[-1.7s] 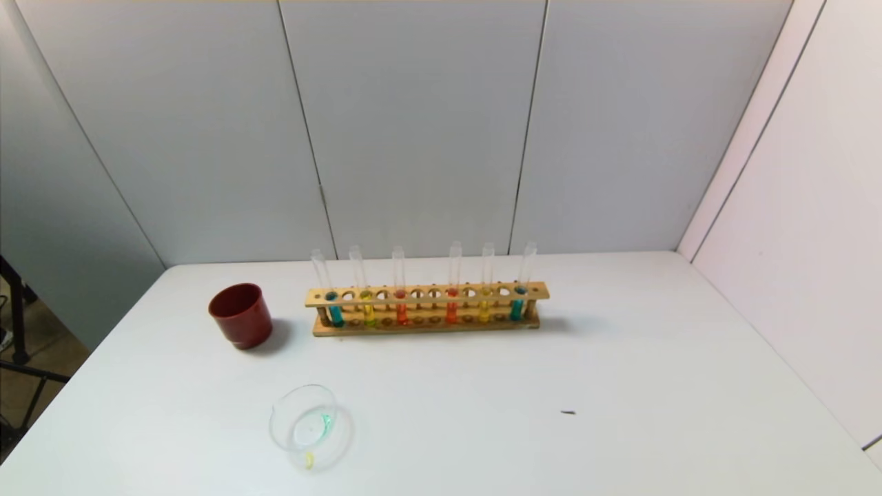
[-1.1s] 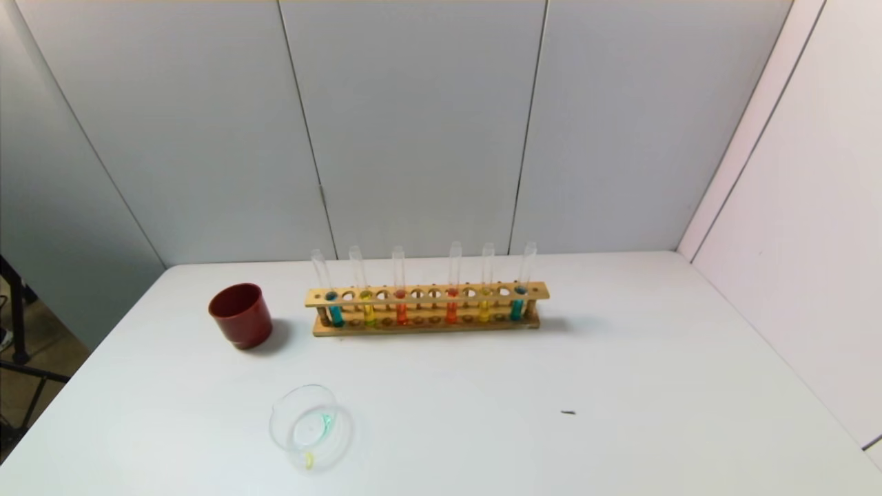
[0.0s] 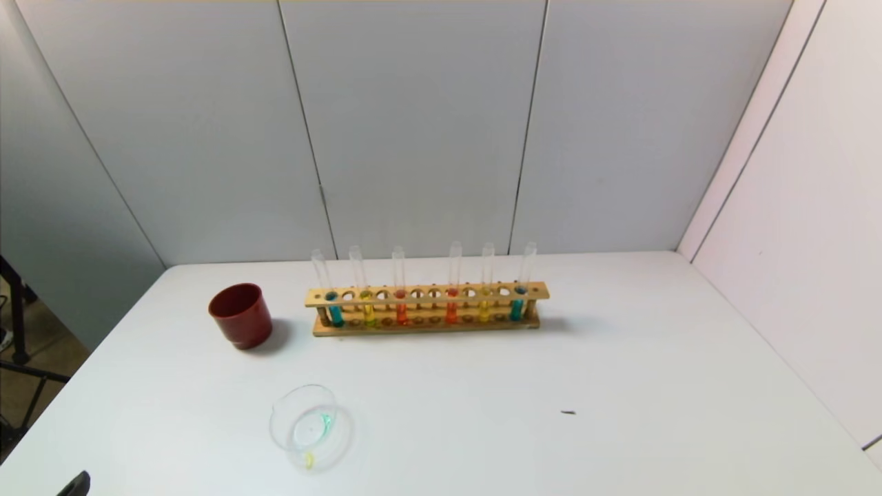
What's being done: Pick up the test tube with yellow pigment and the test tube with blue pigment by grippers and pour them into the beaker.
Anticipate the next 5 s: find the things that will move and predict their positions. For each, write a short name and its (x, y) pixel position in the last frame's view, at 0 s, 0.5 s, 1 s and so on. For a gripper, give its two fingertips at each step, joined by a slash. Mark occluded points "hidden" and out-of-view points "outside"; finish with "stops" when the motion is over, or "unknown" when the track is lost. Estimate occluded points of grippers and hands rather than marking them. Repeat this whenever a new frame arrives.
robot's left gripper: outside/(88, 467) (78, 341)/(166, 355) (159, 306)/(233, 315) (216, 289)/(282, 295) (262, 284)/(324, 287) (278, 279)/(337, 282) (282, 271)/(339, 273) (288, 267)/(343, 269) (293, 267)/(348, 268) (299, 267)/(347, 268) (318, 267)/(329, 267)

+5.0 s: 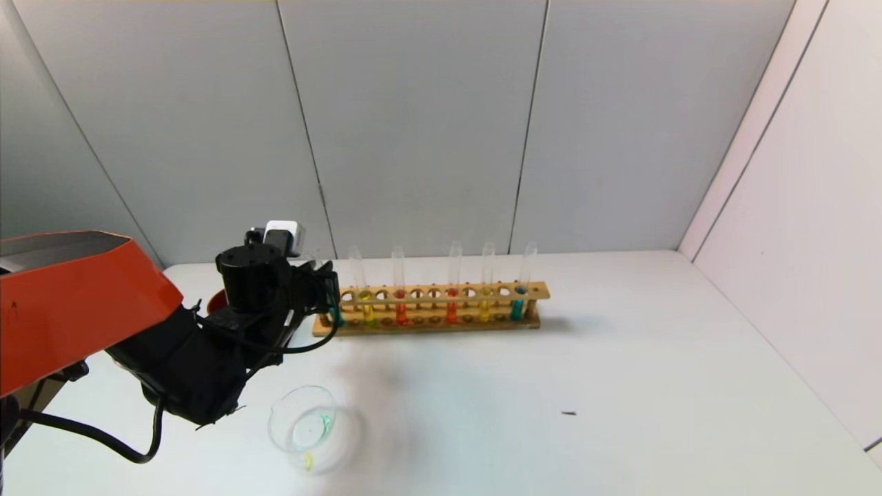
test tube with blue pigment: (328, 289) (327, 285) (325, 280) (321, 273) (309, 252) (297, 231) (269, 236) (232, 271) (203, 331) (193, 360) hidden
robot's left gripper: (318, 267)/(329, 267) (319, 268)/(327, 268) (316, 263)/(325, 263) (314, 253)/(323, 254) (311, 234)/(320, 235) (297, 203)/(307, 204) (268, 193)/(280, 194) (225, 239)/(238, 241) (205, 302)/(218, 307) (211, 344)/(222, 350) (212, 382)/(221, 390)

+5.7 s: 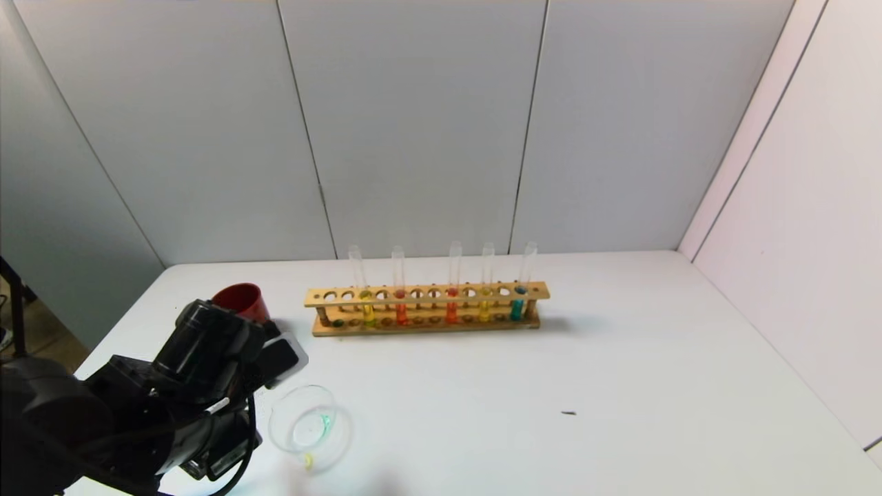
test tube with blue pigment: hidden (209, 444) (210, 447) (203, 445) (204, 441) (206, 436) (209, 431) (211, 425) (216, 428) stops
robot's left gripper: (239, 404)/(245, 414) (250, 408)/(255, 419) (247, 420)/(251, 431) (248, 419)/(250, 431) (250, 418)/(252, 430) (247, 414)/(248, 426) (258, 410)/(259, 422) (260, 414)/(260, 426) (263, 420)/(261, 433) stops

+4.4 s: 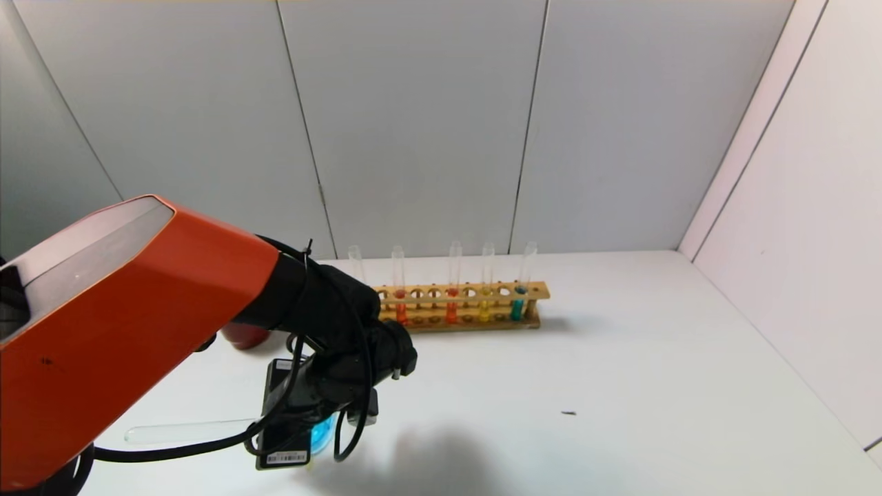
test tube with blue pigment: (220, 430) (222, 430) (219, 430) (226, 434) (235, 442) (224, 433) (206, 395) (207, 329) (209, 269) (223, 251) (237, 262)
robot's left gripper: (267, 422)/(265, 435) (267, 424)/(265, 437) (264, 424)/(263, 437) (269, 423)/(268, 436) (288, 426)/(292, 437) (269, 391)/(276, 401) (245, 339)/(255, 346) (211, 272)/(223, 276) (217, 231)/(229, 233) (227, 217)/(238, 219) (242, 230)/(251, 231)

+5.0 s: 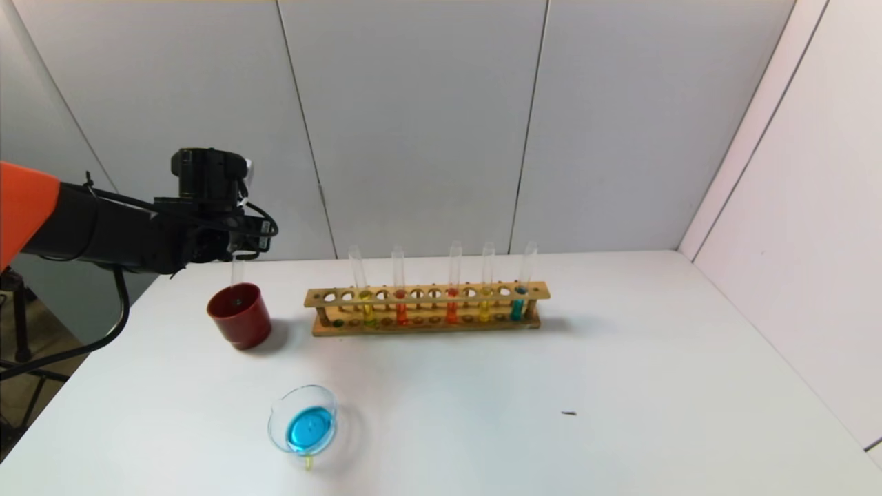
test tube with blue pigment: (237, 262) (235, 274) (233, 287) hidden hidden hidden hidden (227, 295) (227, 295) hidden hidden
robot's left gripper: (242, 230)/(251, 231) (241, 240)/(251, 242) (226, 244)/(267, 248) (218, 243)/(283, 251) (241, 252)/(311, 252) (271, 279)/(339, 278) (305, 282)/(371, 283) (319, 269)/(381, 270) (328, 262)/(387, 263) (330, 257)/(388, 258) (346, 261)/(378, 262)

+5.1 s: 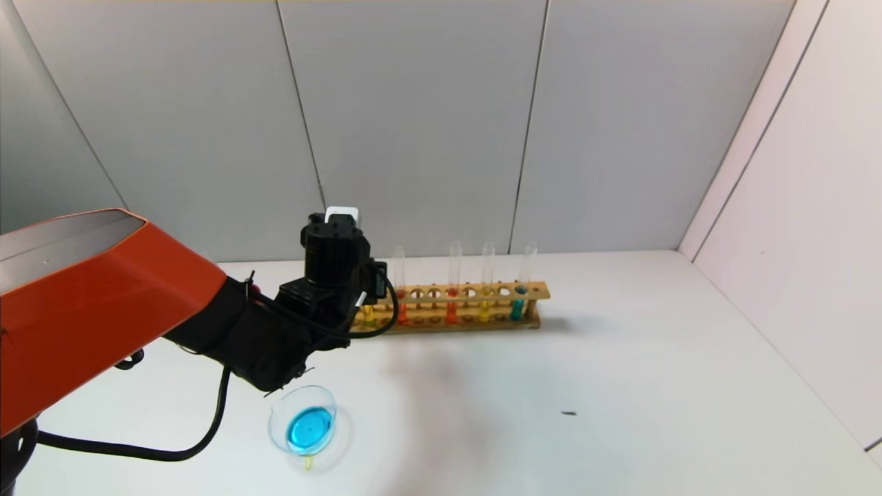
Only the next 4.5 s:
test tube with yellow pigment: (362, 287) (362, 285) (361, 276) (356, 255) (350, 233) (323, 229) (273, 246) (214, 300) (182, 363) (177, 409)
robot's left gripper: (352, 262)/(372, 262) (357, 261)/(366, 261) (355, 252)/(364, 252) (351, 232)/(361, 233) (349, 204)/(359, 204) (331, 182)/(342, 182) (279, 190)/(292, 191) (210, 254)/(225, 256) (185, 325)/(199, 329) (204, 363)/(215, 370)

